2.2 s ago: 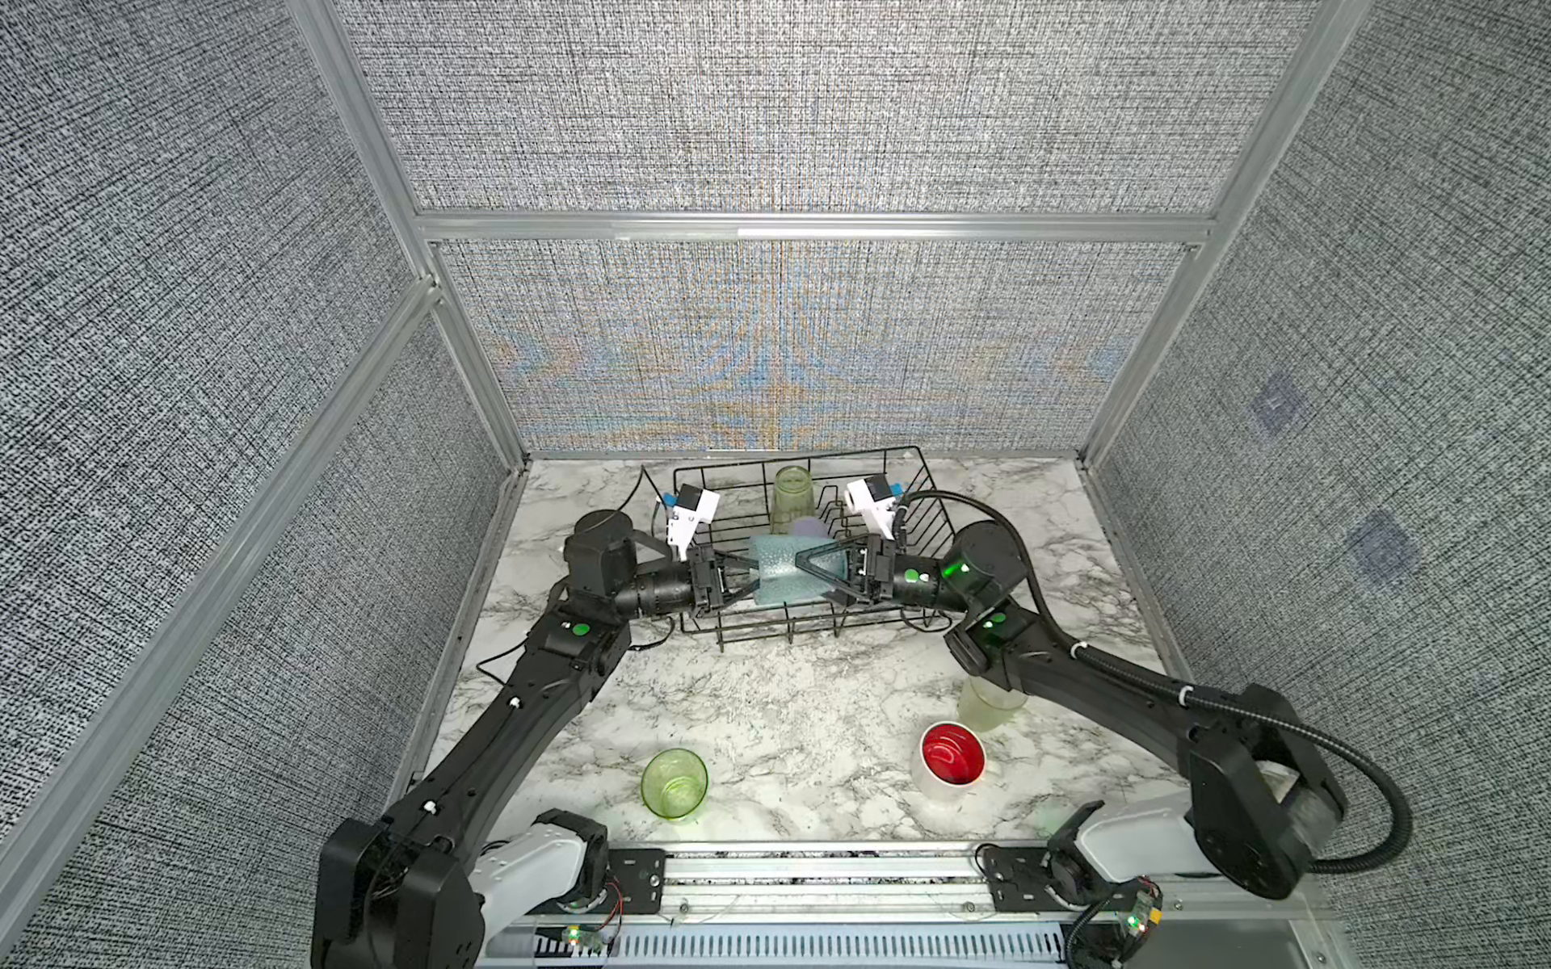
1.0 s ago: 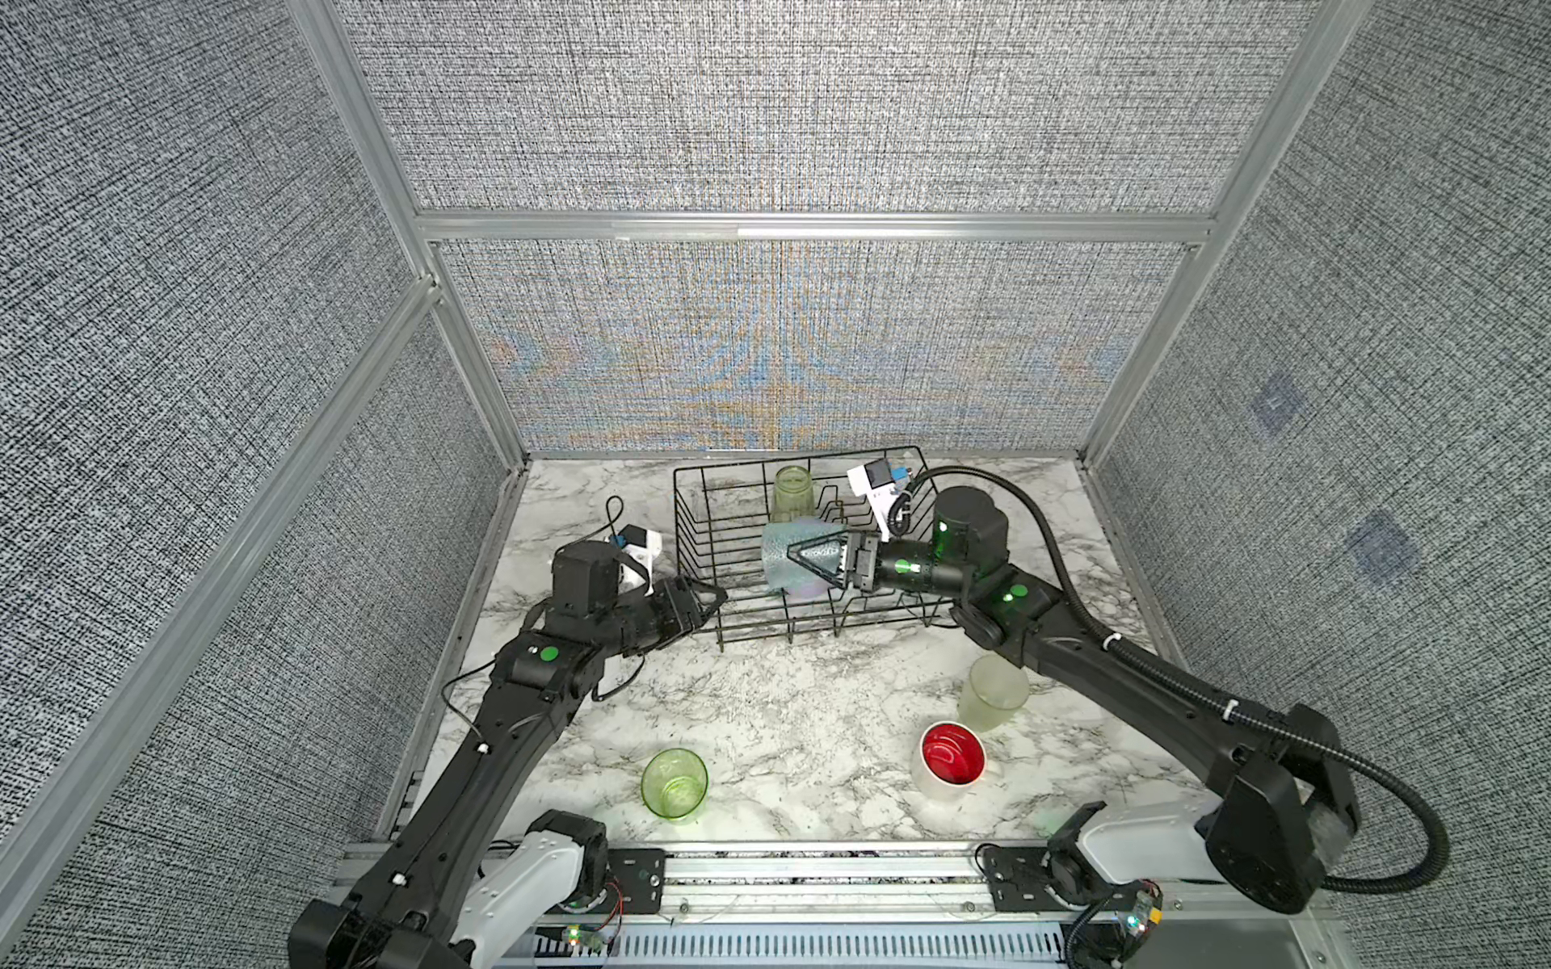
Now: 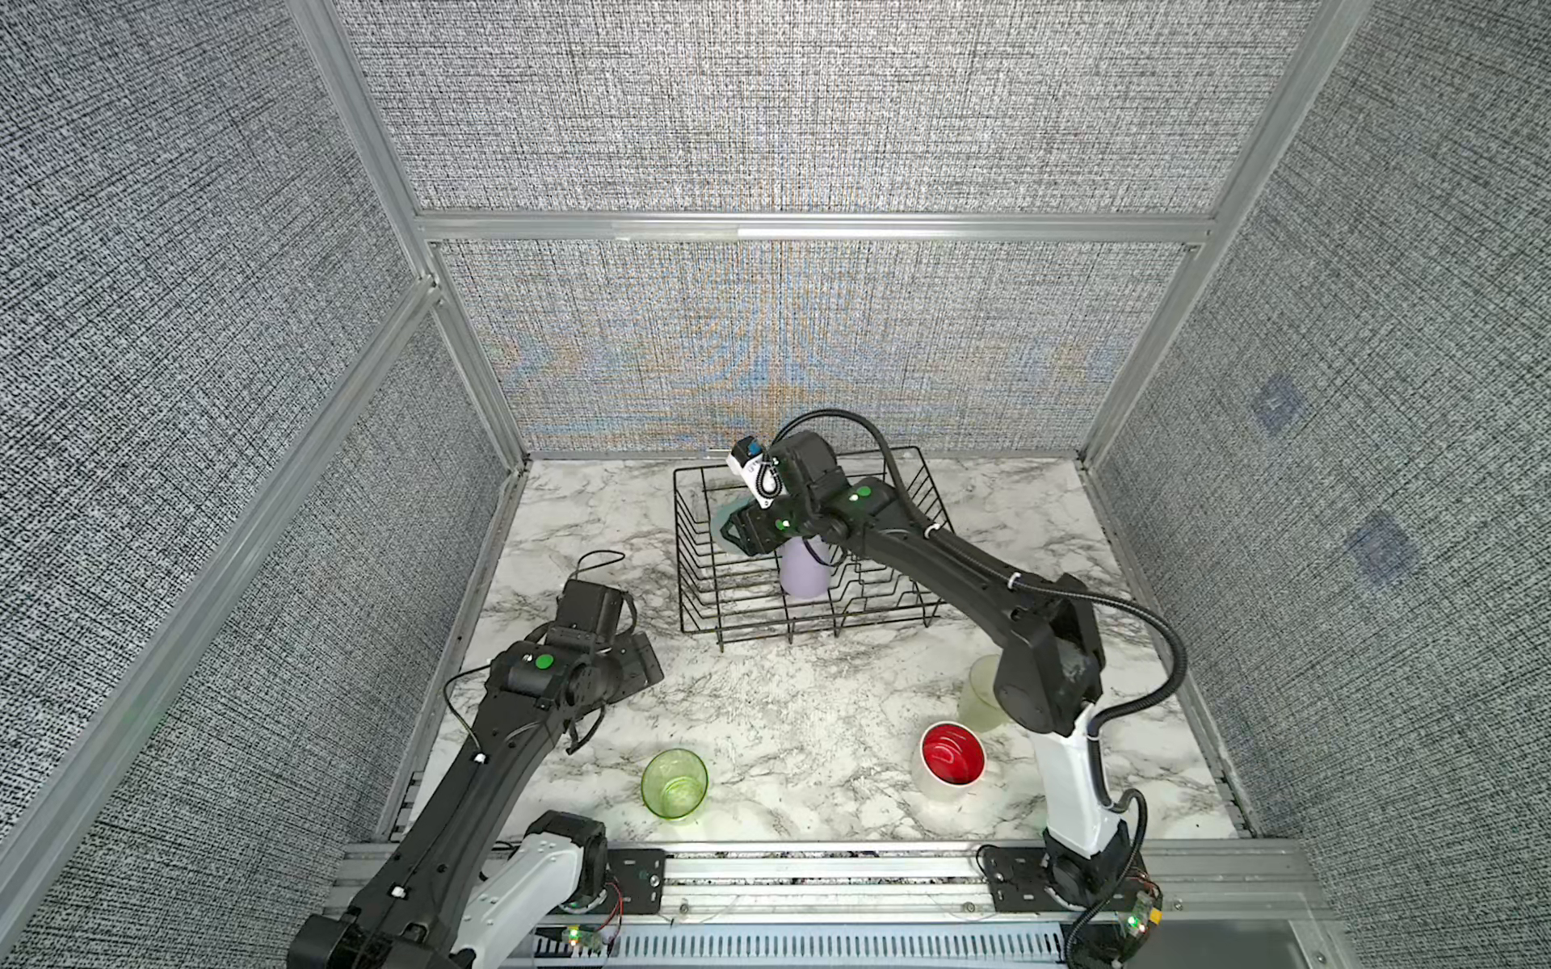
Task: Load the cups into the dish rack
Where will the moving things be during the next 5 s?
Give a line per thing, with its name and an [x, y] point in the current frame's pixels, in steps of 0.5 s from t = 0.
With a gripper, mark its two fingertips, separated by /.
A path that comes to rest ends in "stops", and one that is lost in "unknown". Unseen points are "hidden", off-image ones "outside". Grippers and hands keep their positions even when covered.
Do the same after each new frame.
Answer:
green translucent cup: [674, 782] [674, 782] [674, 782] [674, 782] [674, 782] [674, 782] [674, 782] [674, 781] [678, 775] [708, 749] [768, 680]
robot's left gripper: [592, 691]/[649, 663] [597, 692]/[653, 666] [606, 693]/[662, 667] [615, 685]/[669, 660] [625, 690]/[677, 665] [658, 710]/[701, 694] [670, 742]/[717, 732] [682, 752]/[732, 747] [707, 765]/[741, 765] [735, 754]/[738, 755] [783, 686]/[786, 687]
robot's right gripper: [726, 529]/[757, 510] [711, 537]/[739, 514] [714, 539]/[744, 511] [718, 534]/[751, 502] [706, 510]/[750, 471] [742, 531]/[790, 489] [809, 526]/[866, 488] [829, 540]/[887, 504] [841, 542]/[900, 508] [859, 543]/[921, 512] [888, 594]/[947, 565]

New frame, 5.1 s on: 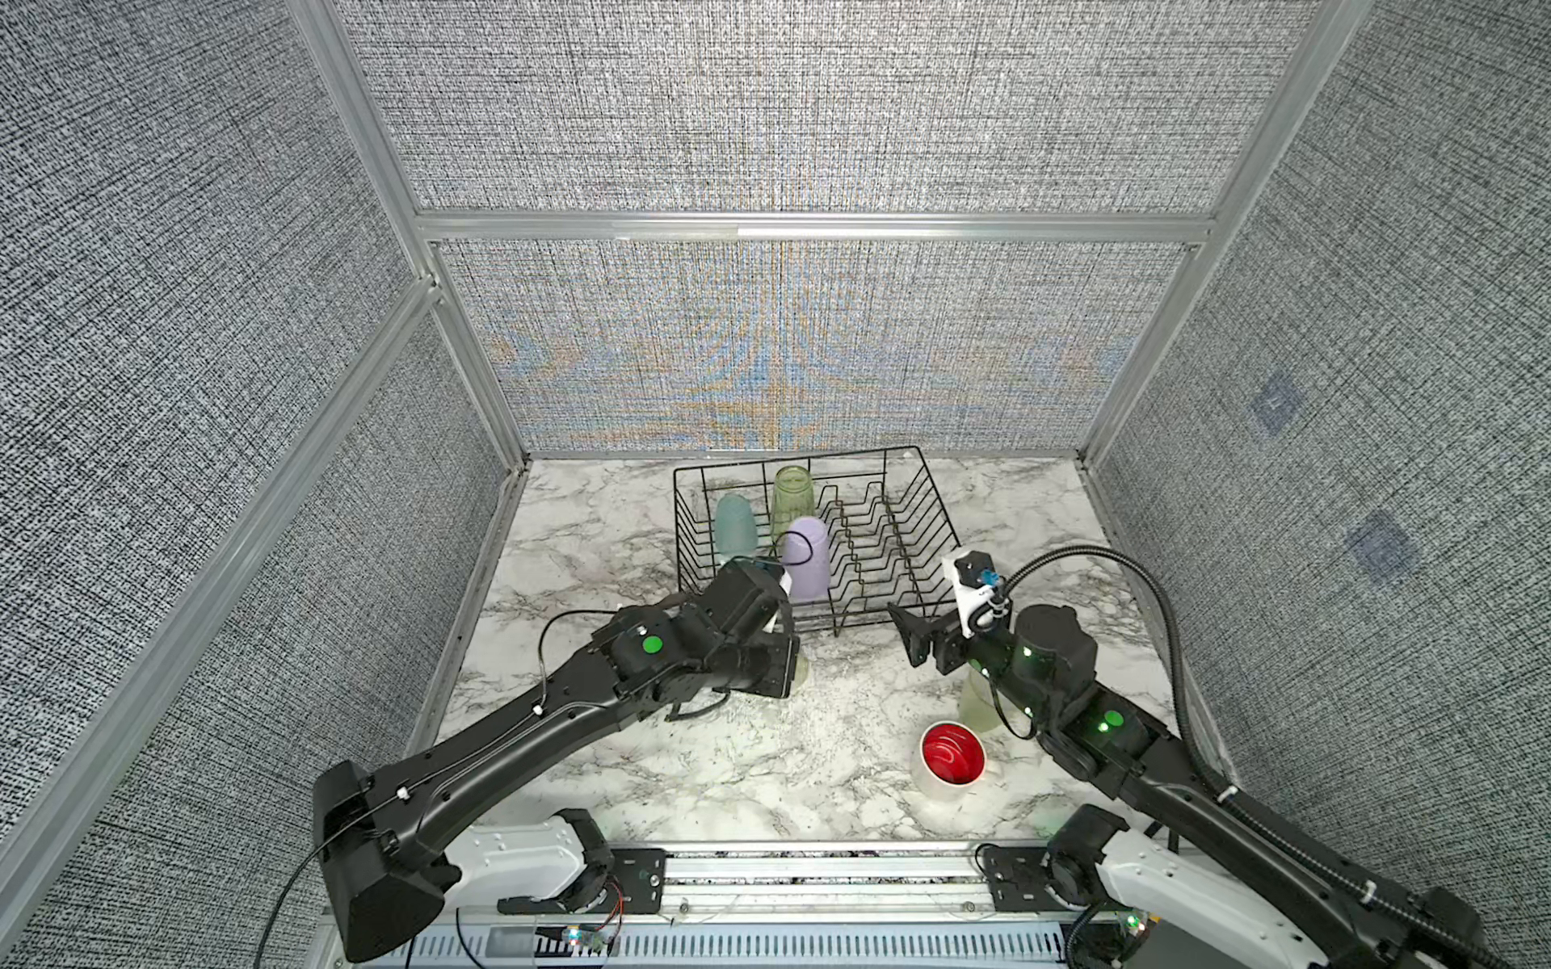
green translucent cup: [780, 666] [834, 635] [846, 629] [858, 623] [870, 618] [812, 560] [756, 545] [739, 560] [744, 574] stops
robot's left gripper: [789, 664]/[792, 665] [831, 634]/[832, 634] [867, 648]/[868, 649] [870, 644]/[870, 645] [823, 611]/[834, 619] [661, 605]/[716, 604] [587, 668]/[648, 642] [599, 681]/[655, 645] [601, 685]/[657, 647] stops
robot's right gripper: [889, 606]/[946, 574] [861, 690]/[888, 618] [858, 692]/[877, 621] [861, 676]/[875, 612] [846, 648]/[863, 590] [797, 580]/[822, 543] [748, 566]/[777, 536] [734, 582]/[763, 550] [733, 586]/[767, 560] [723, 592]/[755, 566] [721, 587]/[754, 559]

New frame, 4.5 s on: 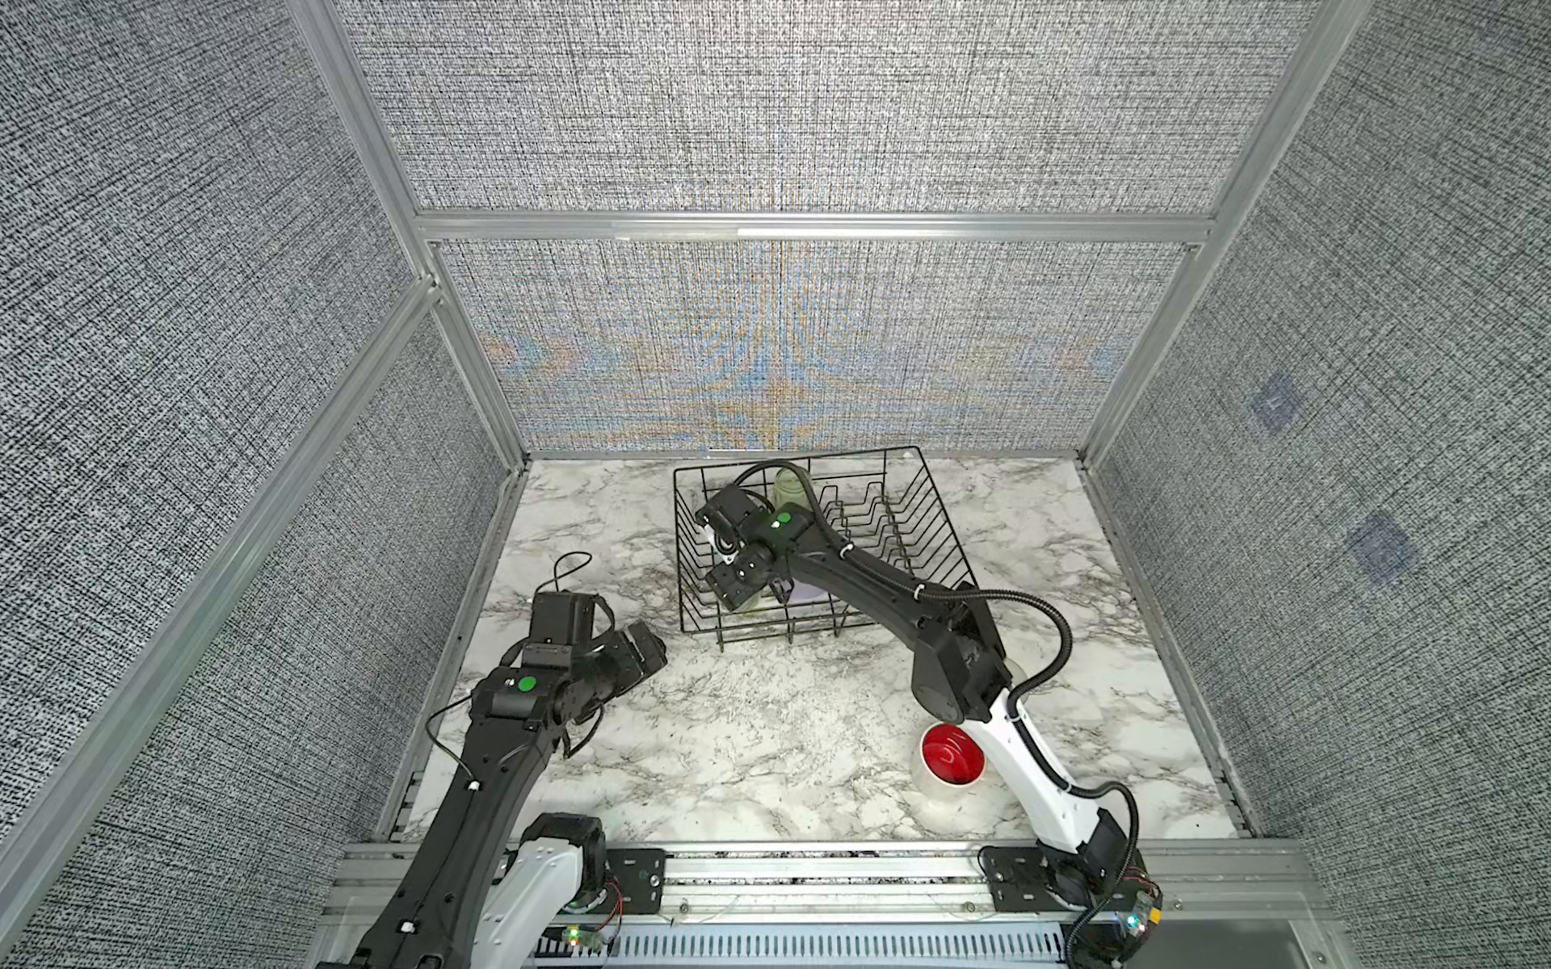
green translucent cup: [746, 581] [749, 581] [751, 581] [752, 584] [756, 584] [755, 583] [748, 581] [750, 601] [767, 650] [772, 641] [777, 633]
robot's left gripper: [608, 684]/[662, 647] [612, 687]/[663, 649] [614, 686]/[665, 647] [614, 681]/[666, 644] [611, 677]/[665, 641] [610, 672]/[663, 637] [613, 648]/[665, 616] [673, 616]/[710, 605] [724, 641]/[739, 640] [751, 650]/[751, 650] [759, 634]/[760, 634]
robot's right gripper: [723, 592]/[755, 566] [721, 587]/[754, 559] [718, 582]/[752, 549] [717, 575]/[751, 542] [721, 594]/[763, 557] [727, 600]/[762, 571] [727, 587]/[759, 560] [750, 638]/[775, 605] [765, 686]/[778, 647] [749, 689]/[757, 647] [796, 724]/[800, 653]

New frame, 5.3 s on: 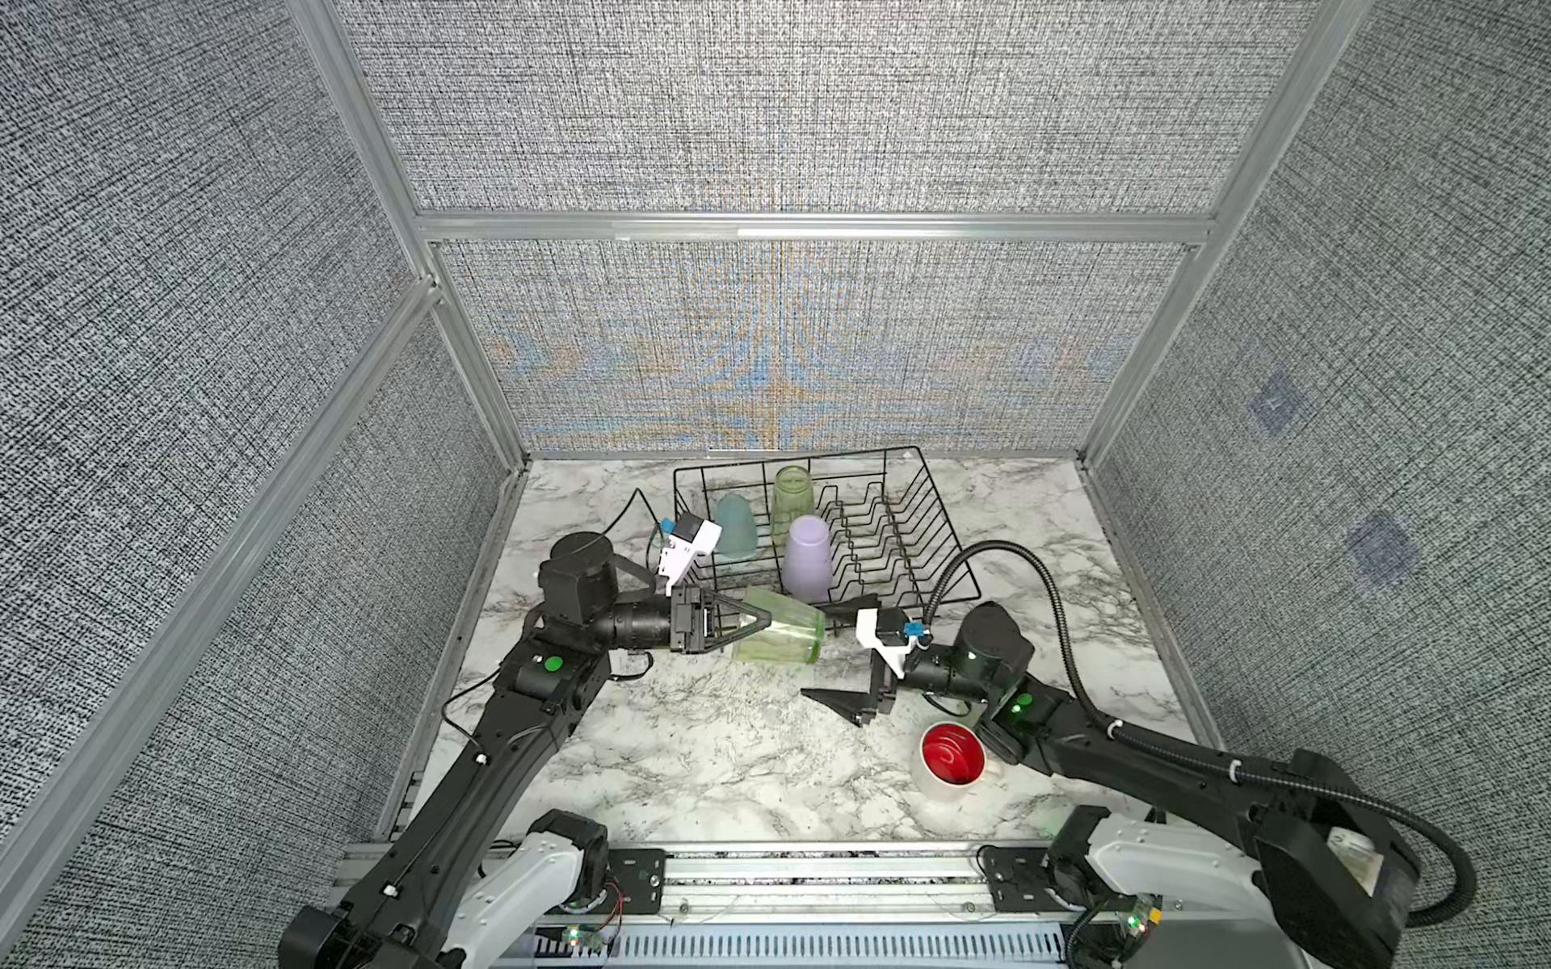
green translucent cup: [780, 627] [791, 622] [796, 616] [787, 594] [761, 578] [748, 574] [745, 570] [742, 565] stops
robot's left gripper: [768, 619]/[769, 619] [782, 614]/[783, 613] [783, 606]/[784, 606] [757, 575]/[767, 571] [634, 627]/[670, 606] [575, 681]/[623, 650] [576, 684]/[625, 653] [582, 686]/[632, 655] [584, 679]/[635, 648] [604, 654]/[657, 632] [666, 612]/[710, 606]
robot's right gripper: [801, 689]/[813, 615] [805, 658]/[809, 599] [805, 646]/[809, 590] [800, 622]/[808, 575] [759, 576]/[779, 540] [739, 580]/[764, 550] [726, 579]/[752, 553] [717, 562]/[745, 537] [719, 559]/[752, 530] [732, 540]/[771, 508] [862, 556]/[925, 524]

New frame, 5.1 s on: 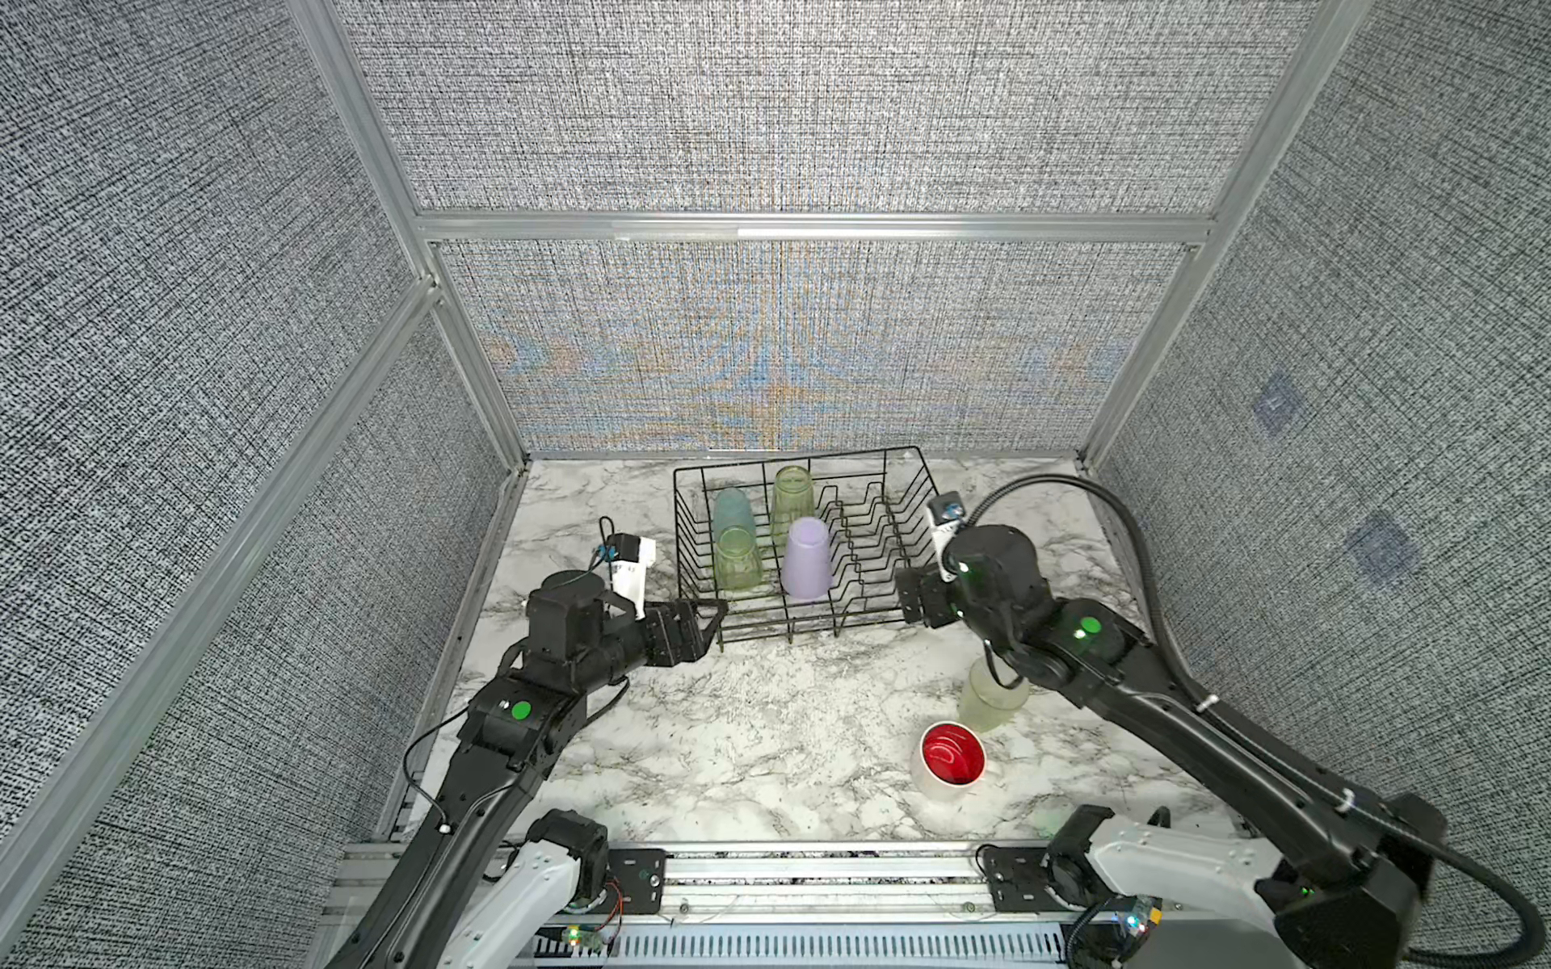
pale yellow frosted tumbler: [991, 693] [991, 693] [989, 693] [969, 658] [878, 610] [828, 585] [801, 581] [778, 580] [757, 583] [739, 587] [732, 592]
robot's left gripper: [678, 606]/[724, 605] [682, 580]/[733, 578] [683, 573]/[734, 568] [703, 570]/[754, 571] [764, 580]/[782, 606] [782, 591]/[789, 607] [786, 587]/[790, 603] [783, 577]/[793, 582] [749, 569]/[777, 572] [702, 589]/[743, 592] [698, 588]/[740, 591]
robot's right gripper: [899, 571]/[966, 548] [959, 686]/[1008, 686] [967, 688]/[971, 688] [952, 659]/[954, 659] [887, 597]/[887, 597] [852, 574]/[852, 574] [822, 564]/[822, 565] [811, 560]/[810, 561] [842, 542]/[835, 559] [874, 561]/[886, 571] [888, 566]/[906, 575]

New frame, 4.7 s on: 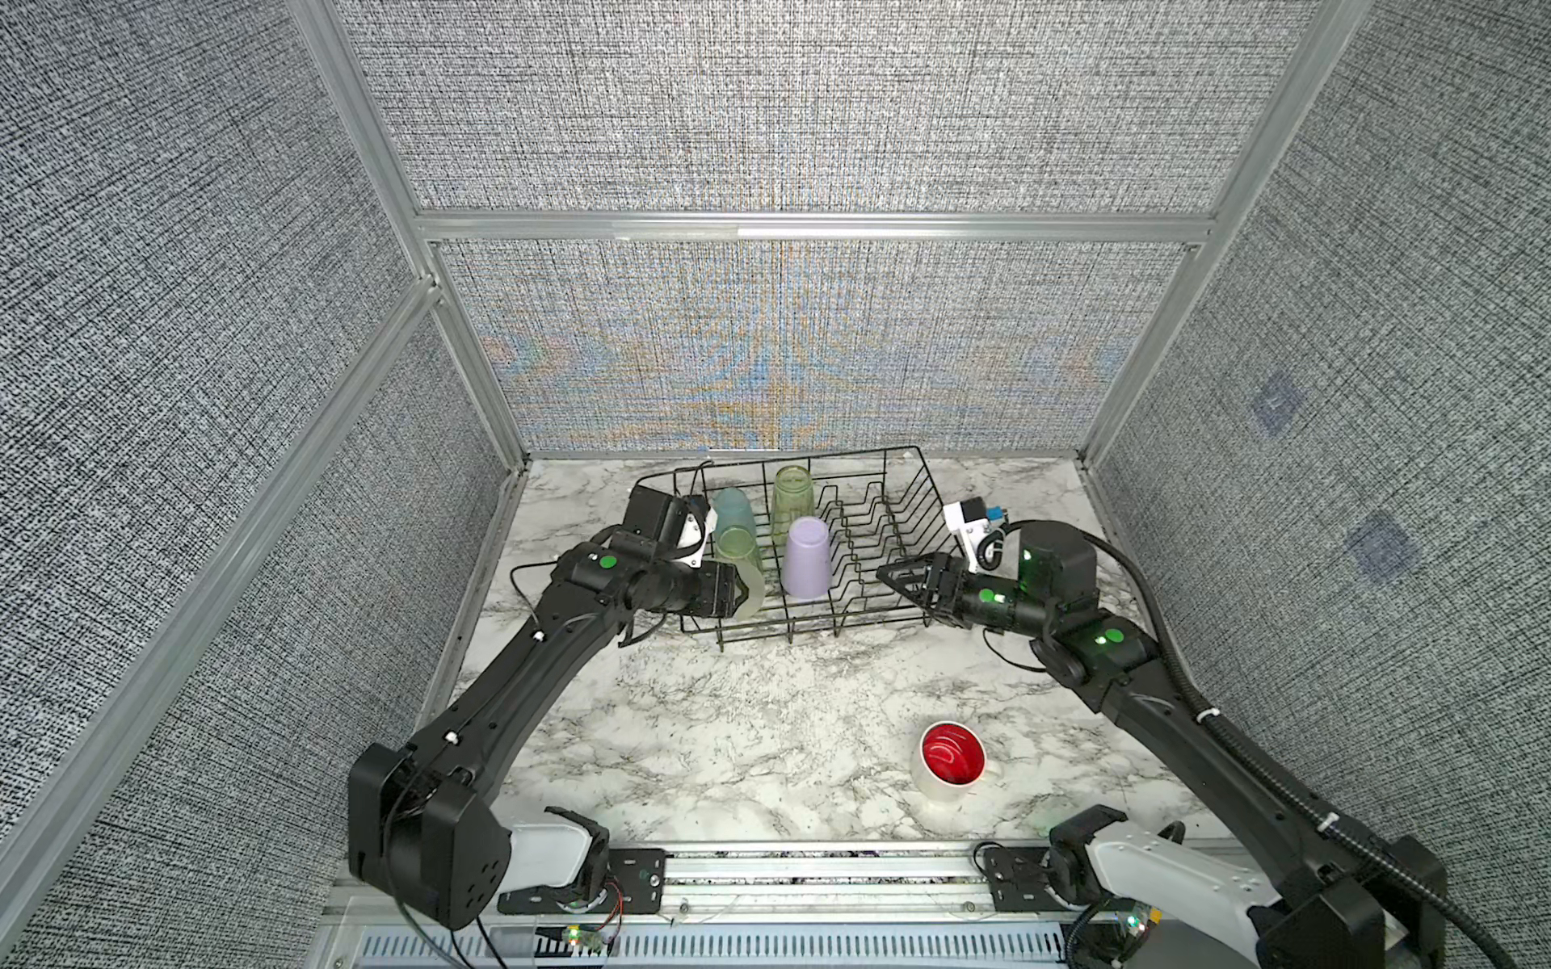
white mug with red interior: [948, 758] [948, 758] [948, 758] [948, 758] [948, 758] [948, 758] [947, 756] [938, 734] [900, 663] [865, 610] [842, 588]
robot's left gripper: [702, 591]/[744, 593] [700, 593]/[743, 597] [709, 604]/[750, 611] [710, 602]/[759, 610] [704, 594]/[761, 602] [676, 561]/[737, 570] [662, 546]/[727, 550] [648, 547]/[716, 551] [667, 558]/[734, 562] [775, 604]/[811, 582] [821, 608]/[845, 569]
robot's right gripper: [878, 572]/[893, 584] [895, 585]/[916, 594] [900, 599]/[925, 609] [902, 605]/[928, 613] [901, 650]/[933, 654] [897, 709]/[936, 706] [911, 759]/[949, 752] [903, 747]/[905, 747] [871, 680]/[874, 679] [852, 637]/[854, 634] [827, 618]/[829, 615]

